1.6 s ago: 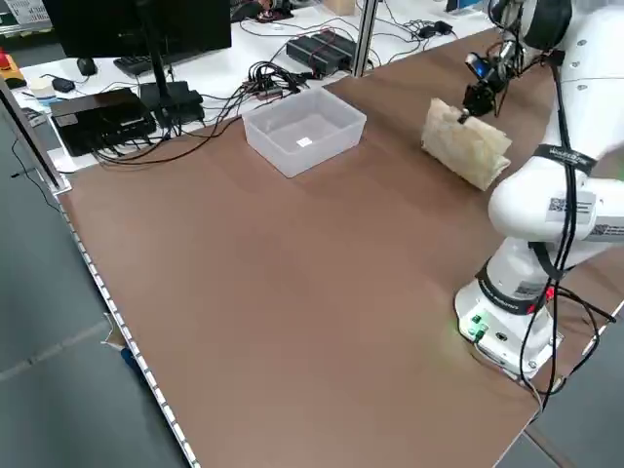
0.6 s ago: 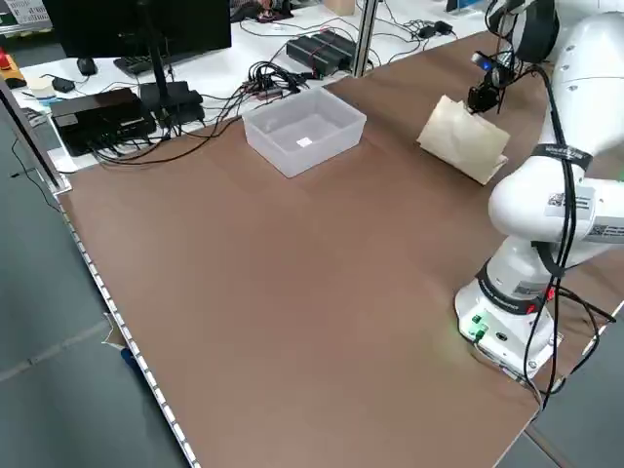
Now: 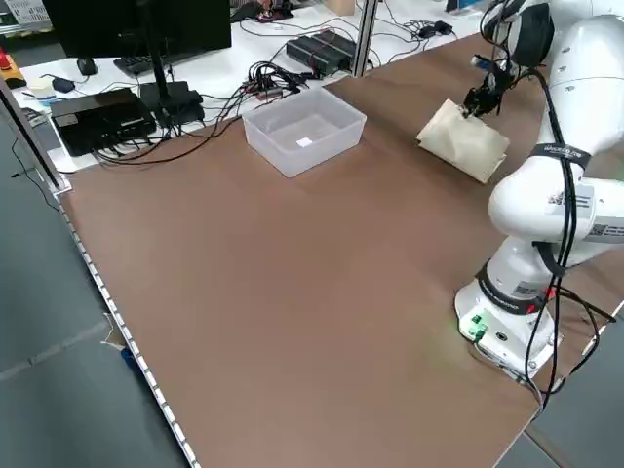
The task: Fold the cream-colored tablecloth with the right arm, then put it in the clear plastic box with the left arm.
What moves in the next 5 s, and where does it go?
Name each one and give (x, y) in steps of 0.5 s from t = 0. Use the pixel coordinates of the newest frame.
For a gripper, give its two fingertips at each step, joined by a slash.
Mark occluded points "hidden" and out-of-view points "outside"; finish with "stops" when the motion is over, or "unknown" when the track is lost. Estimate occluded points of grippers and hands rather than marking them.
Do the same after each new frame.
black robot gripper: (463, 116)/(468, 116) (451, 111)/(467, 105) (439, 106)/(465, 95) (427, 100)/(464, 84) (425, 123)/(462, 112) (423, 118)/(463, 104) (422, 105)/(465, 87) (421, 120)/(460, 102) (420, 135)/(455, 118) (420, 148)/(451, 132) (421, 155)/(448, 138)

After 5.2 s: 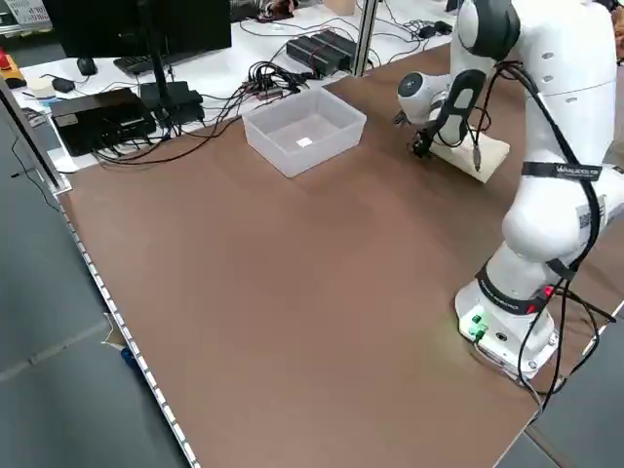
cream-colored tablecloth: (464, 145) (467, 144) (468, 141) (466, 135) (444, 121) (422, 108) (397, 98) (358, 103) (319, 107) (314, 109) (310, 112)
black robot gripper: (421, 157)/(447, 140) (429, 150)/(443, 142) (434, 142)/(440, 138) (433, 132)/(439, 129) (415, 105)/(421, 102) (397, 79)/(404, 76) (379, 60)/(386, 56) (356, 70)/(363, 66) (332, 81)/(341, 75) (328, 86)/(337, 81) (323, 92)/(333, 87)

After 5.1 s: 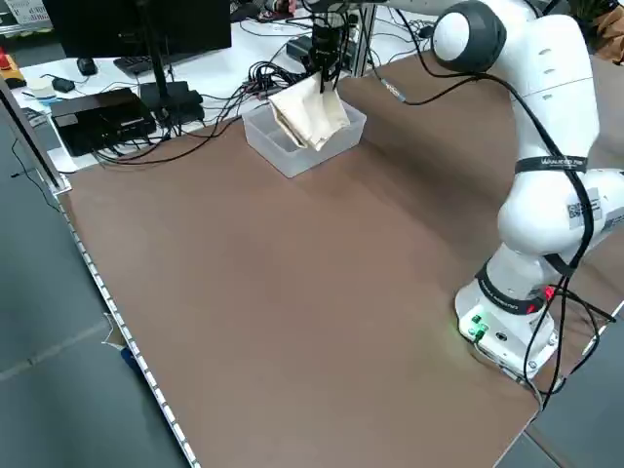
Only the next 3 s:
cream-colored tablecloth: (309, 112) (303, 117) (296, 123) stops
black robot gripper: (322, 93)/(332, 88) (312, 72)/(338, 76) (303, 52)/(344, 63) (318, 37)/(355, 40) (332, 22)/(365, 17) (337, 24)/(369, 17) (339, 28)/(371, 20)

